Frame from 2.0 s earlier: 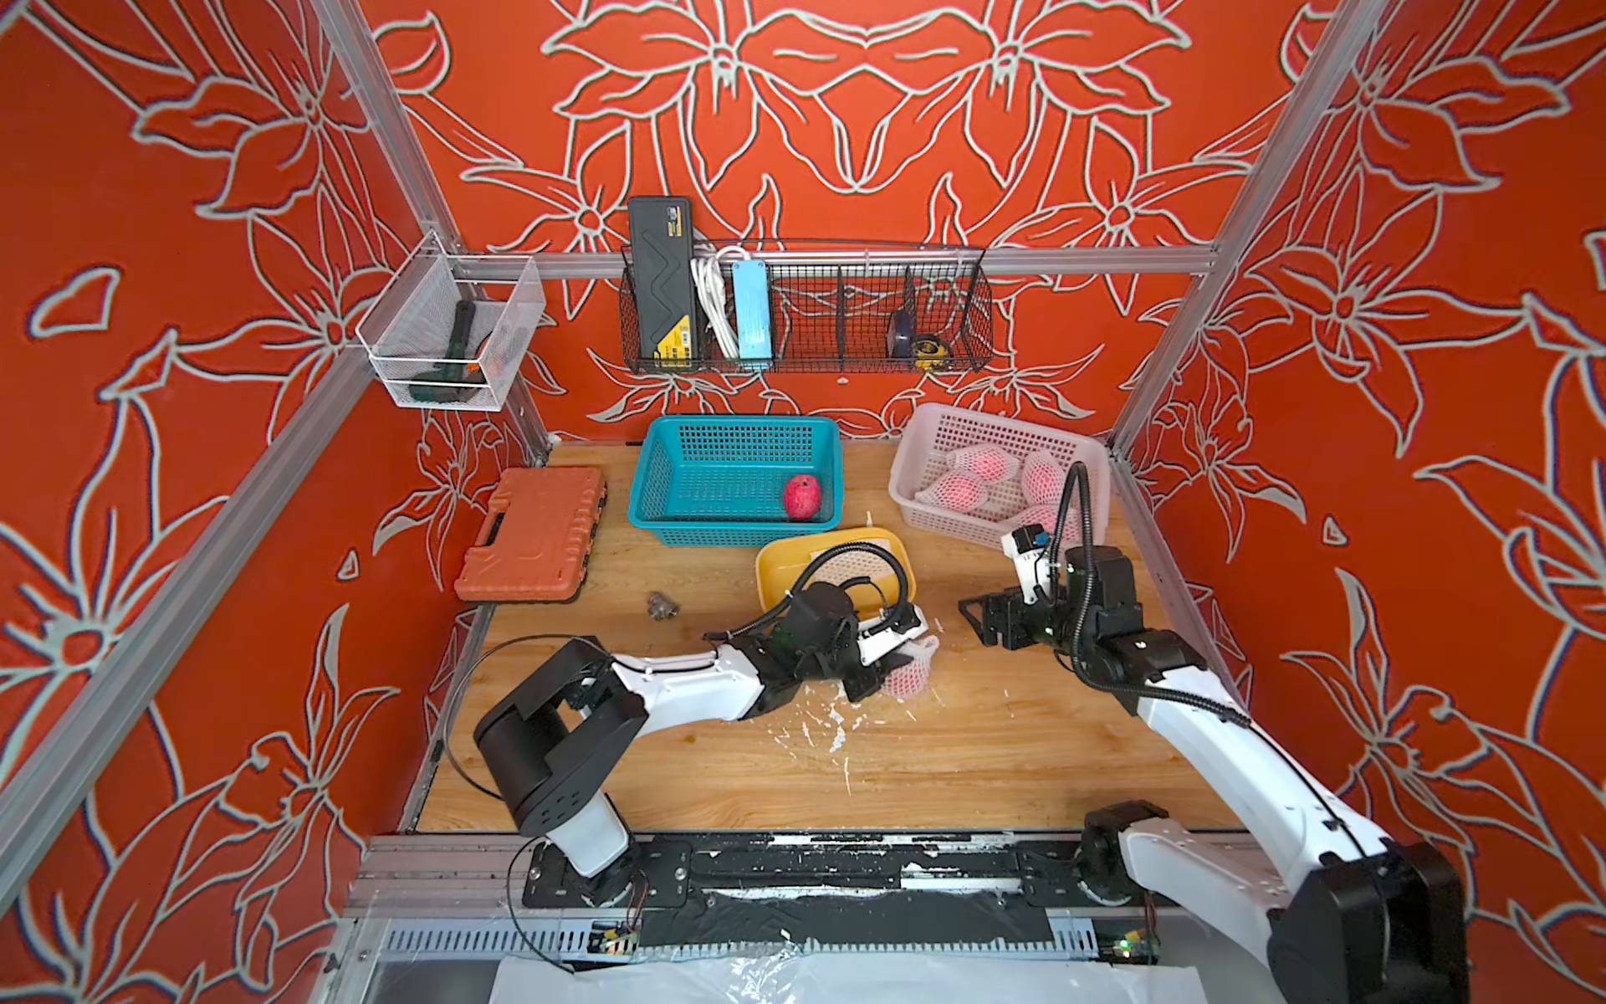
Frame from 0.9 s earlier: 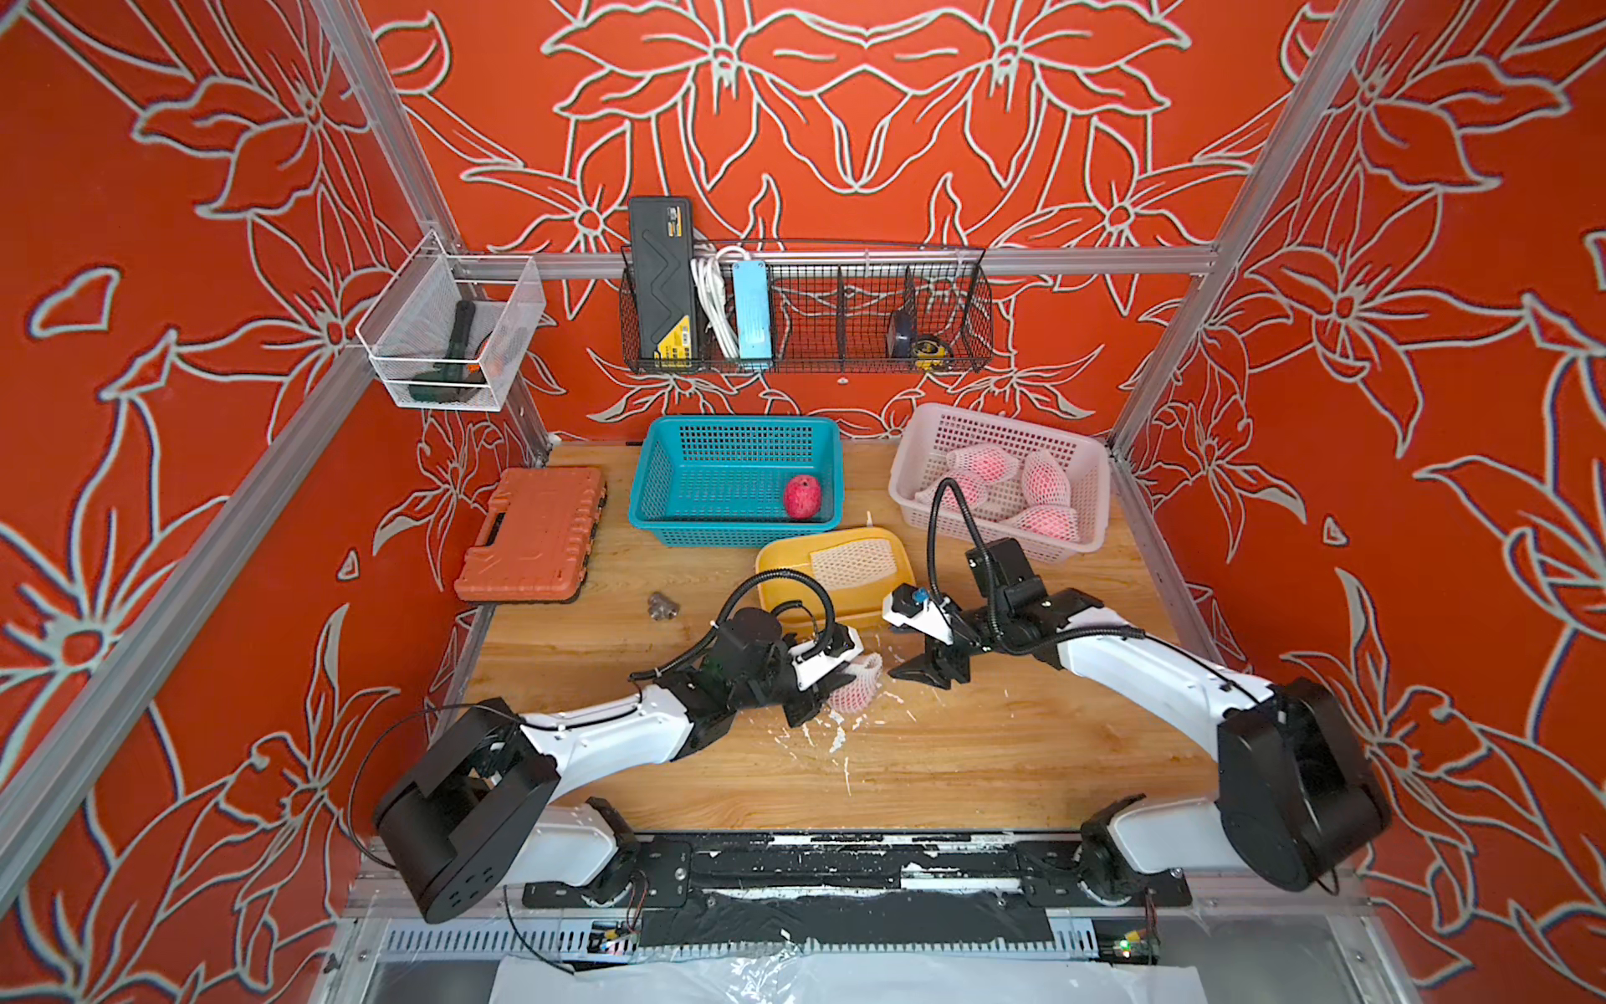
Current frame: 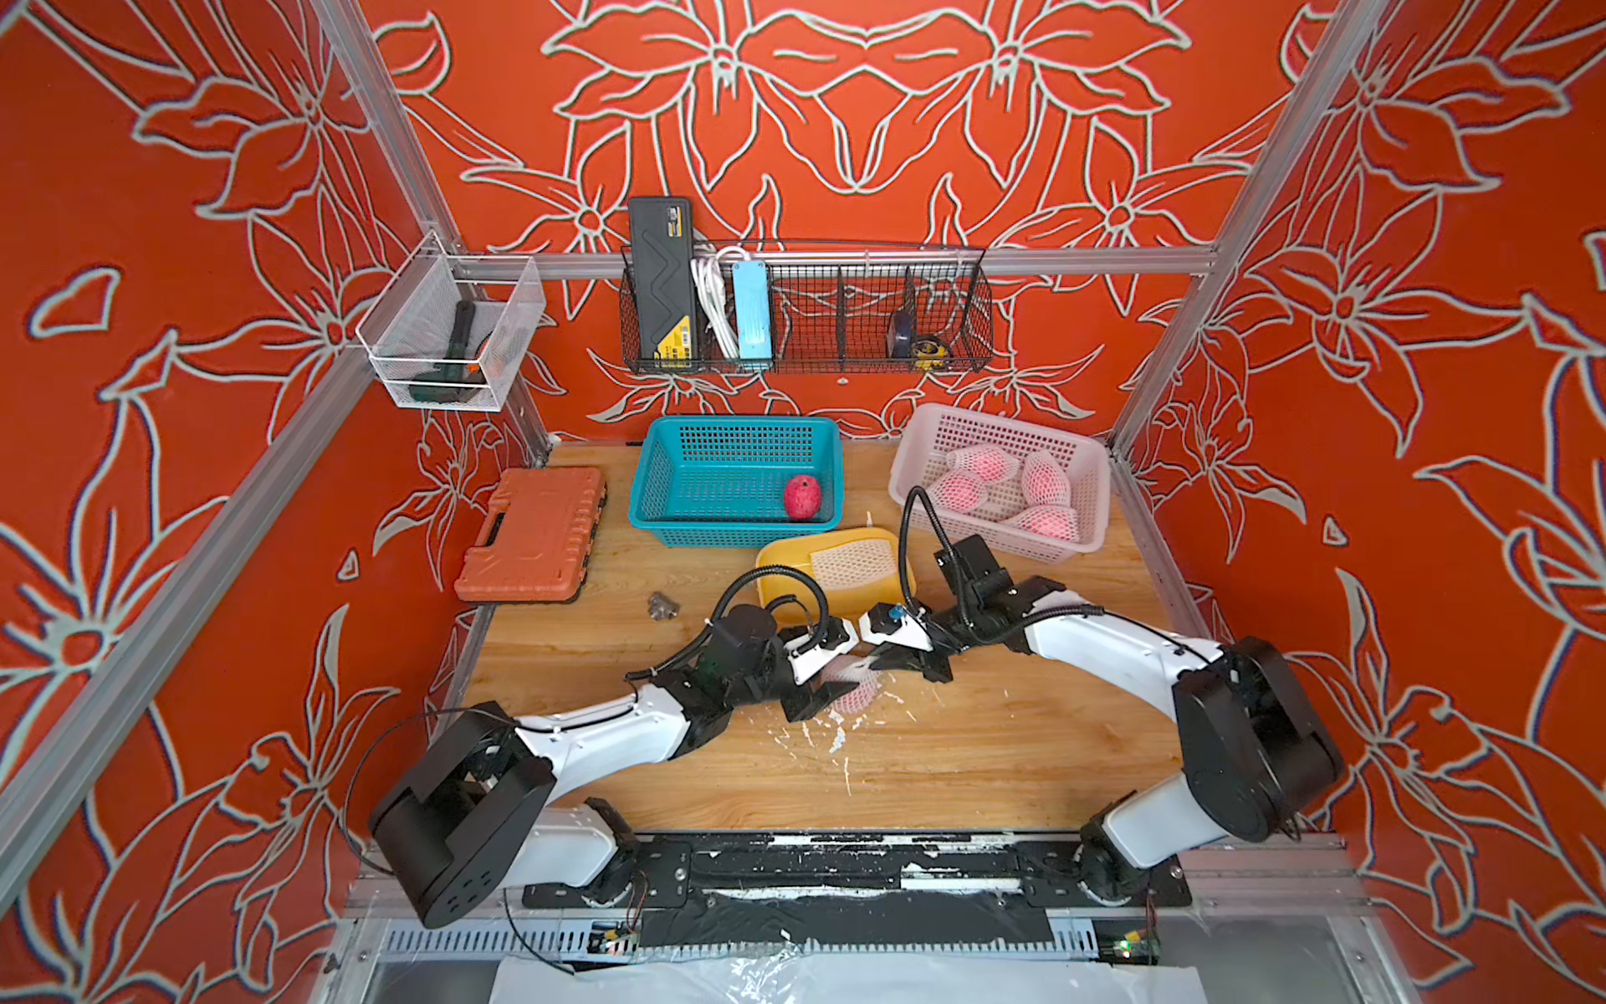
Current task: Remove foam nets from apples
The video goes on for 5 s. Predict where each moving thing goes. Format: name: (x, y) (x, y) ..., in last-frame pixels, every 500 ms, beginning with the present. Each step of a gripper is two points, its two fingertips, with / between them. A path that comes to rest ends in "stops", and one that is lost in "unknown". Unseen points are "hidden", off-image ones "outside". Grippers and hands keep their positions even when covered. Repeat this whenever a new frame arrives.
right gripper: (868, 663)/(903, 668) (866, 660)/(886, 665) (866, 660)/(883, 665) (878, 653)/(881, 682) (869, 650)/(869, 671) stops

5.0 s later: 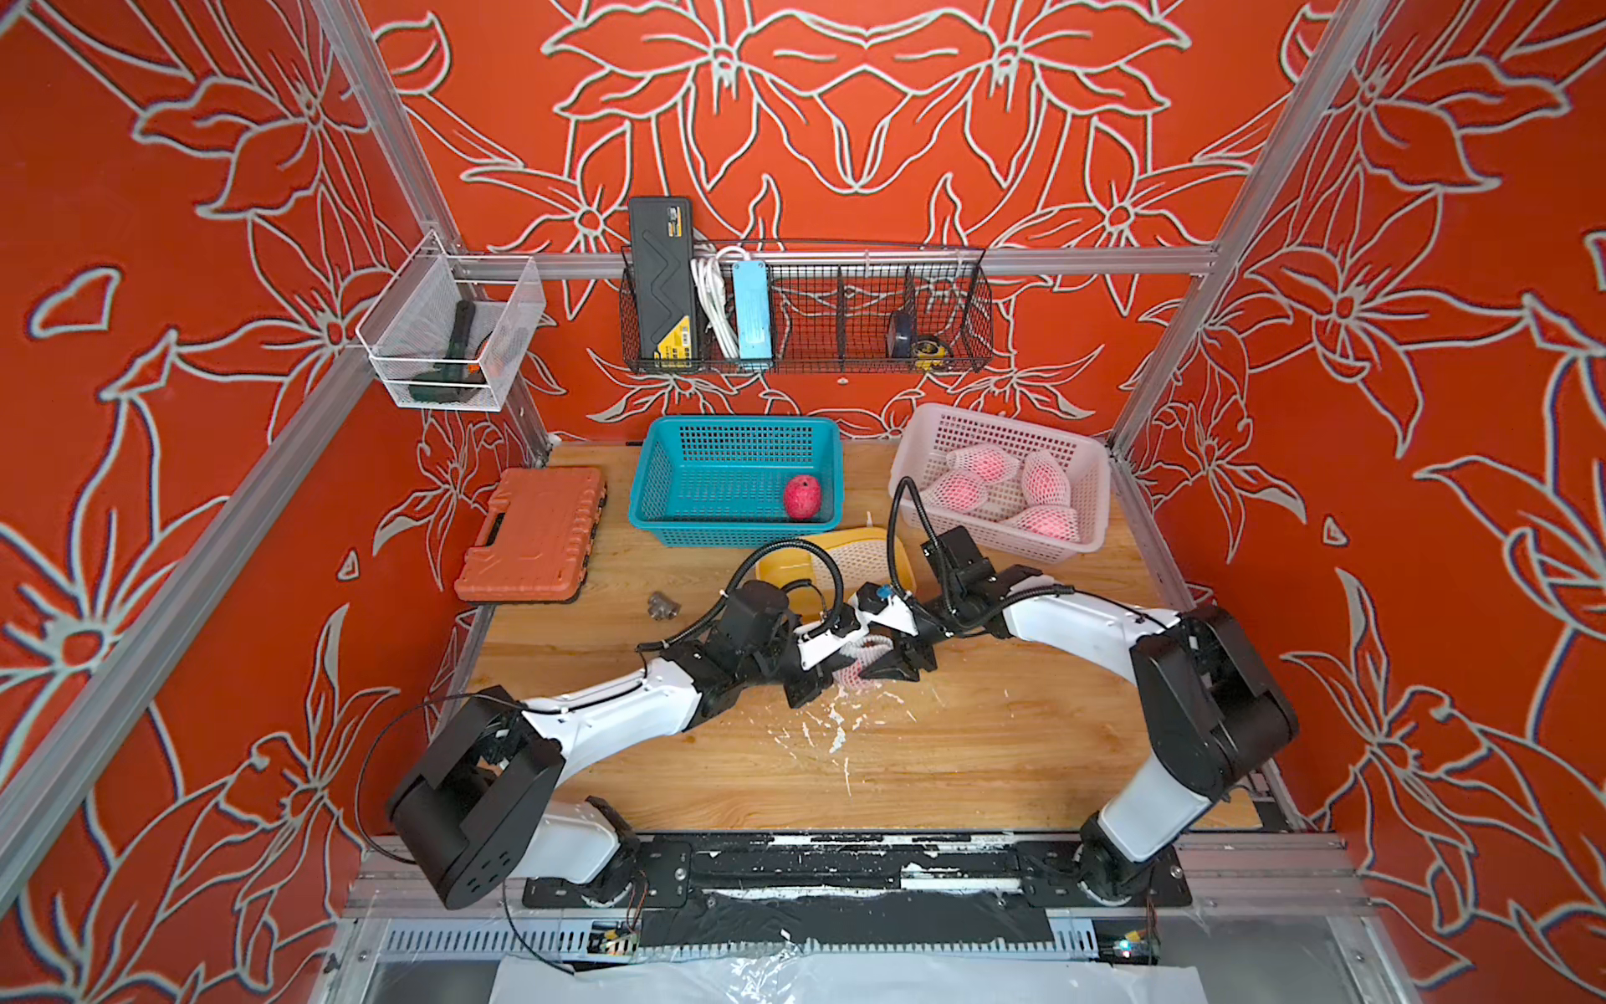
white foam net: (858, 663) (858, 663) (858, 665) (856, 666) (854, 667) (852, 668) (851, 664) (851, 645) (853, 633) (868, 630) (854, 587)
left gripper: (861, 645)/(856, 660) (863, 643)/(858, 655) (861, 648)/(853, 660) (860, 648)/(853, 661) (858, 648)/(853, 662) (852, 645)/(853, 666) (843, 642)/(851, 672) (831, 640)/(838, 680) (823, 627)/(831, 663) stops
right gripper: (858, 638)/(858, 675) (858, 638)/(858, 673) (858, 640)/(858, 673) (861, 640)/(858, 673) (863, 640)/(858, 673) (865, 638)/(859, 661) (865, 633)/(861, 646) (858, 620)/(861, 627) (863, 612)/(868, 622) (878, 610)/(883, 620) (869, 570)/(881, 586)

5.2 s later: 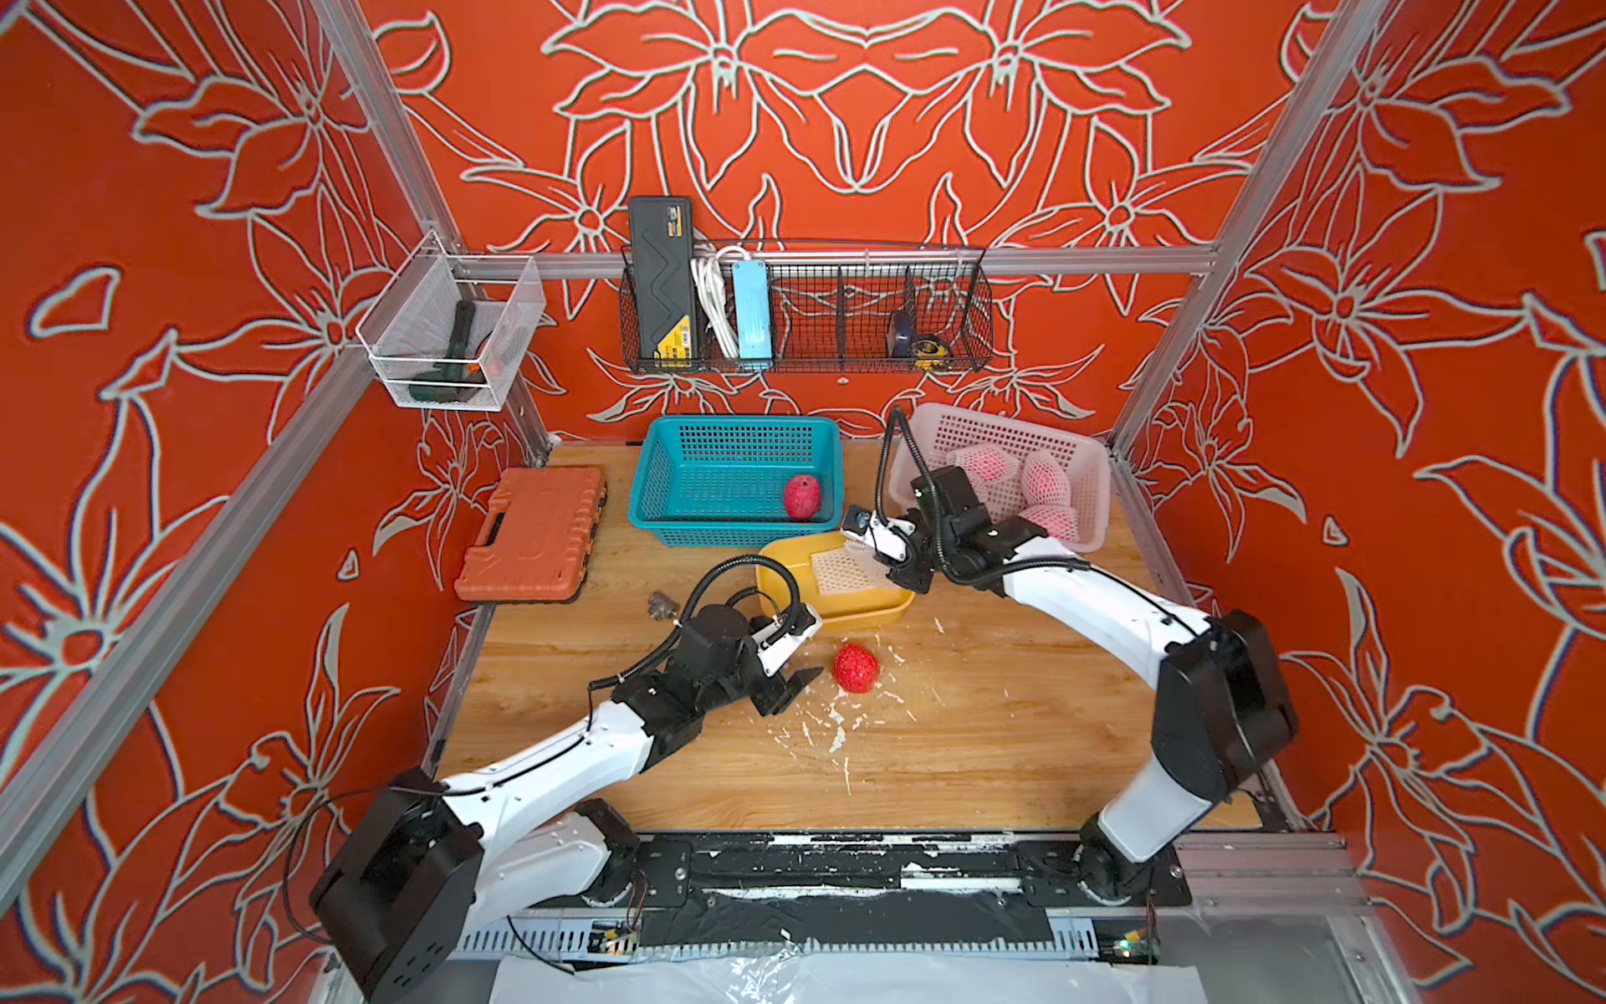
red apple: (856, 668) (856, 668) (856, 668) (856, 667) (857, 666) (856, 619) hidden hidden hidden hidden hidden
left gripper: (816, 630)/(823, 670) (807, 624)/(818, 666) (835, 634)/(843, 684) (877, 638)/(875, 687) (887, 636)/(880, 683) (877, 591)/(872, 637) (804, 497)/(805, 534) (758, 476)/(758, 509) (762, 485)/(762, 516) stops
right gripper: (866, 555)/(881, 572) (842, 555)/(848, 577) (880, 560)/(897, 589) (938, 581)/(973, 617) (941, 582)/(976, 620) (949, 575)/(982, 615) (964, 557)/(990, 597) (967, 501)/(982, 535) (963, 463)/(972, 489) (955, 463)/(976, 489) (942, 467)/(985, 502)

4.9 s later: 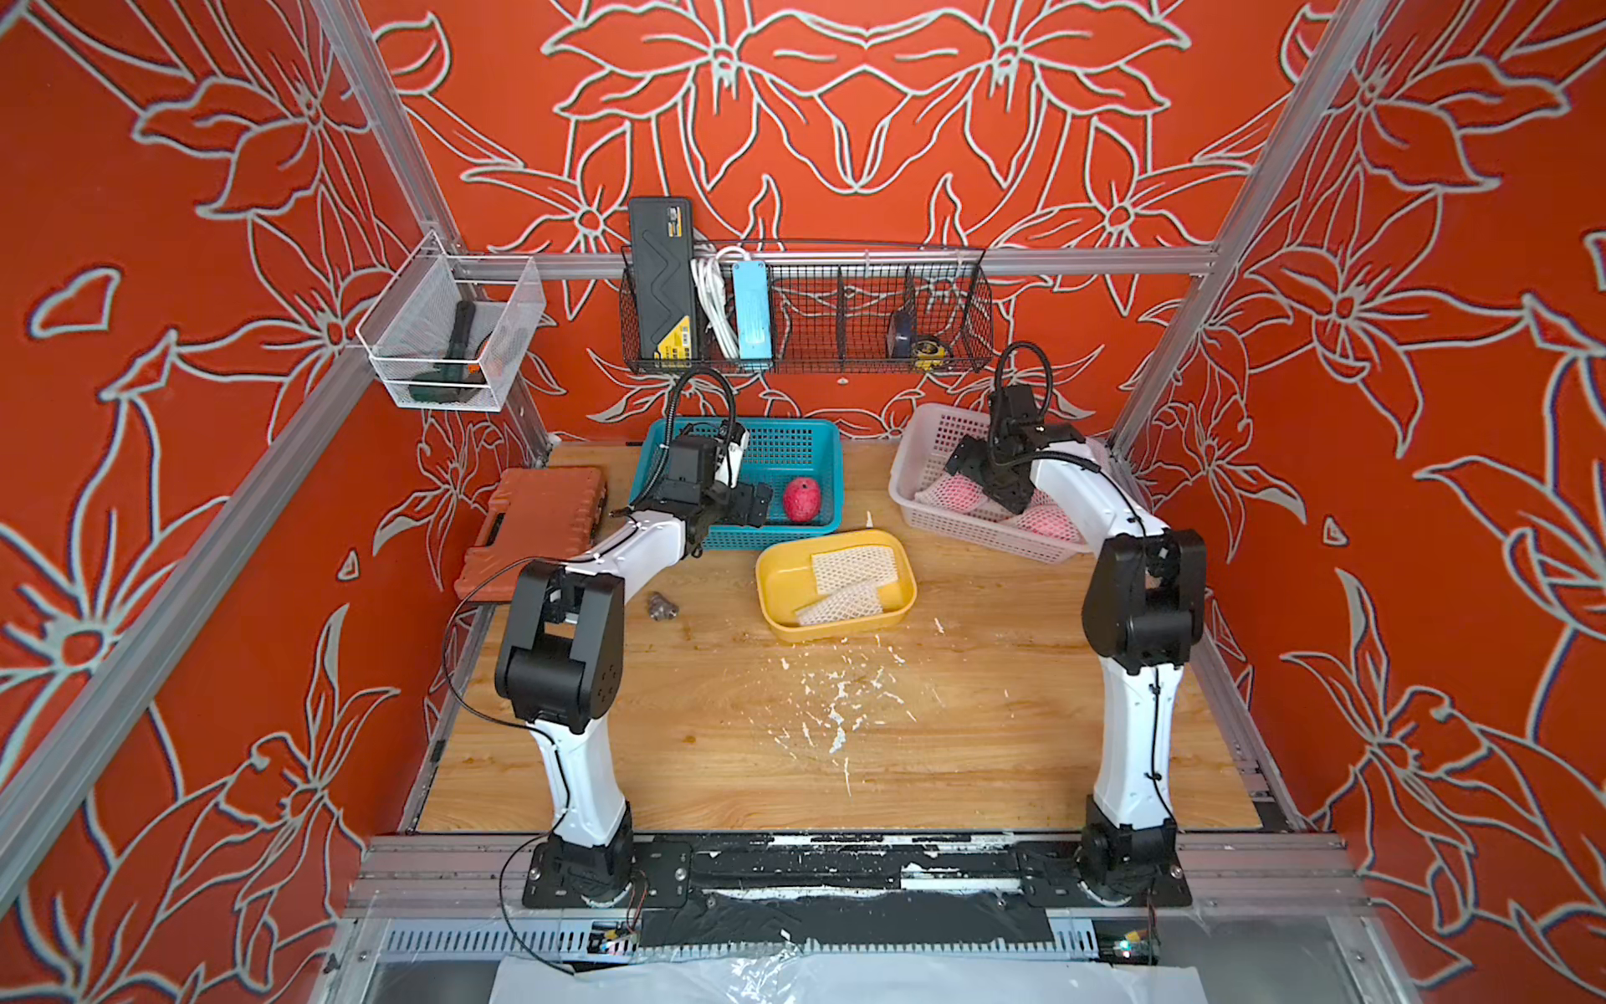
red apple: (959, 492) (959, 492) (959, 492) (967, 490) (977, 514) (974, 582) (921, 653) stops
white foam net: (954, 492) (949, 494) (950, 494) (958, 493) (966, 520) (961, 590) (911, 658) stops
left gripper: (768, 487)/(765, 520) (772, 489)/(765, 522) (774, 490)/(765, 523) (775, 496)/(765, 530) (779, 520)/(765, 559) (788, 565)/(765, 612) (780, 602)/(755, 650) (807, 627)/(791, 672) (834, 651)/(827, 695) (859, 670)/(857, 710) (873, 668)/(866, 695)
right gripper: (946, 467)/(986, 499) (925, 467)/(978, 510) (924, 476)/(980, 518) (935, 477)/(988, 516) (945, 497)/(999, 540) (944, 567)/(1001, 615) (888, 635)/(949, 680) (904, 626)/(963, 670) (921, 617)/(977, 660) (938, 610)/(987, 651) (959, 610)/(981, 645)

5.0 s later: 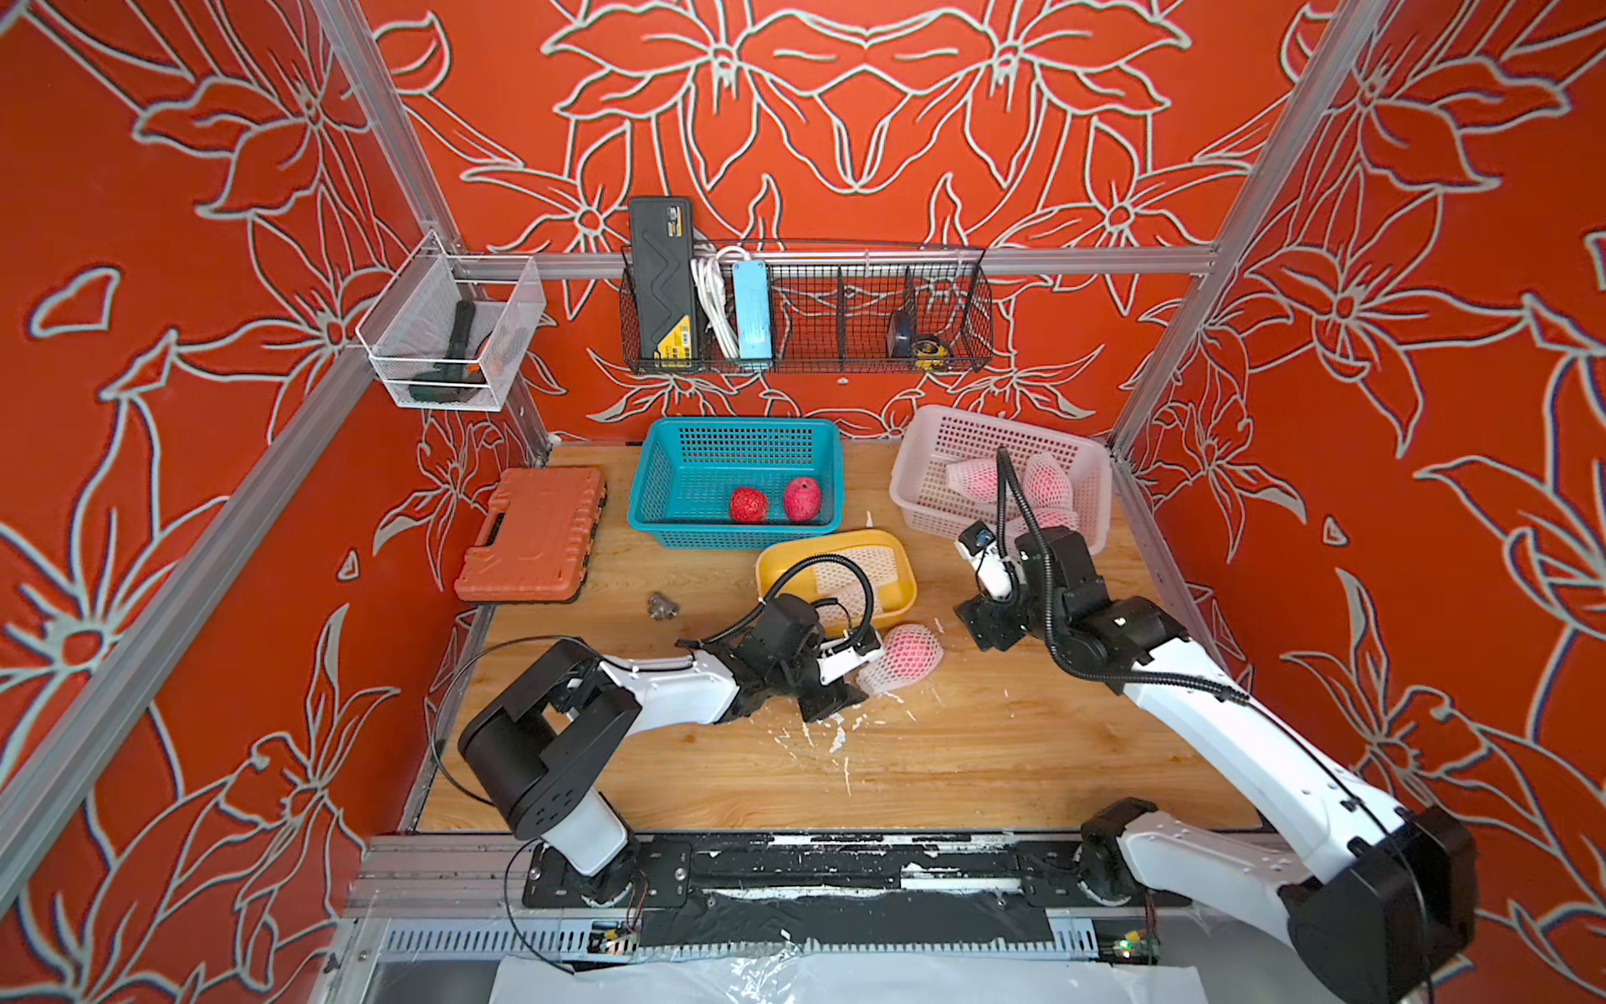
red apple: (913, 653) (911, 657) (909, 662) (894, 664) (875, 662) (869, 661) (866, 663) (863, 668) (866, 670) stops
white foam net: (903, 658) (902, 661) (901, 664) (888, 668) (870, 665) stops
left gripper: (873, 668)/(866, 695) (877, 662)/(869, 685) (880, 656)/(873, 675) (868, 653)/(862, 671) (861, 647)/(856, 660) (867, 642)/(862, 653) (868, 638)/(863, 650) (868, 638)/(863, 650) (856, 625)/(836, 648) (821, 638)/(831, 683) (856, 637)/(862, 671)
right gripper: (959, 610)/(981, 645) (957, 626)/(967, 671) (956, 642)/(954, 698) (933, 650)/(931, 717) (903, 653)/(903, 725) (886, 646)/(883, 701) (876, 635)/(868, 660) (866, 648)/(861, 660) stops

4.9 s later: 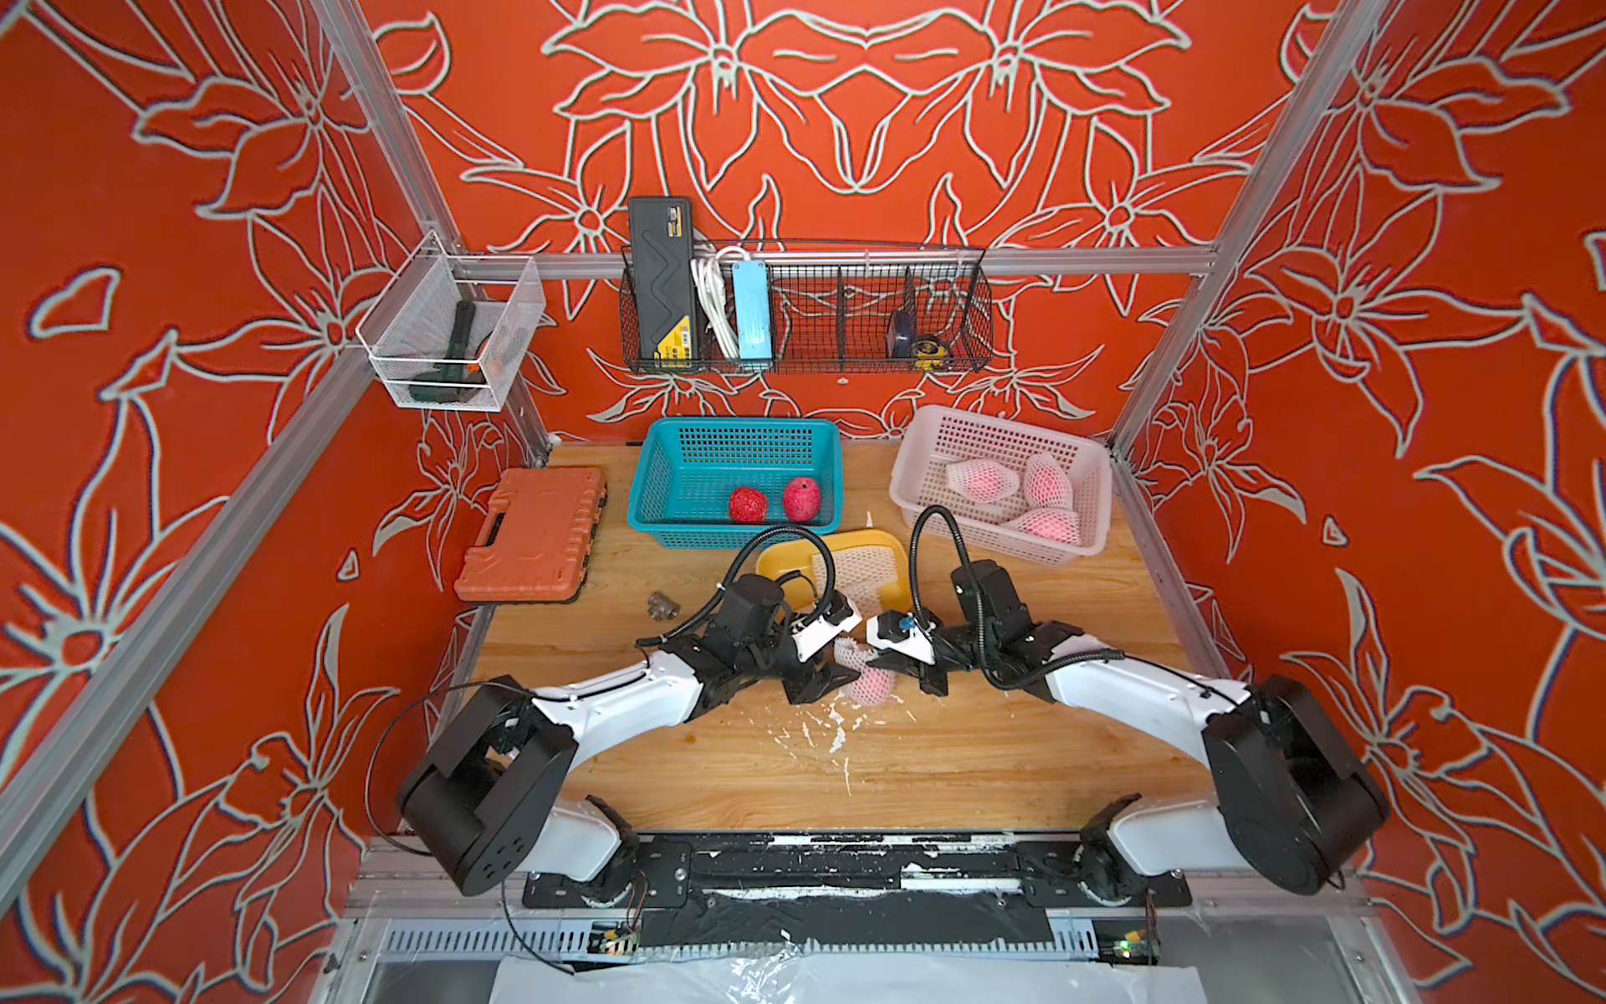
white foam net: (863, 673) (868, 671) (868, 668) (866, 642) (853, 597) (838, 575) (824, 580) (824, 571) (830, 562) stops
left gripper: (853, 635)/(861, 675) (865, 639)/(864, 660) (870, 638)/(866, 653) (860, 623)/(852, 644) (821, 599)/(804, 635) (795, 588)/(772, 633) (793, 596)/(768, 642) (815, 617)/(801, 666) (858, 643)/(863, 697) (894, 649)/(889, 703) (897, 643)/(890, 694)
right gripper: (873, 653)/(866, 663) (876, 649)/(869, 659) (878, 645)/(871, 655) (883, 624)/(881, 635) (875, 590)/(881, 602) (857, 574)/(865, 587) (834, 573)/(841, 595) (868, 556)/(889, 592) (933, 559)/(969, 601) (950, 581)/(982, 626) (943, 573)/(976, 616)

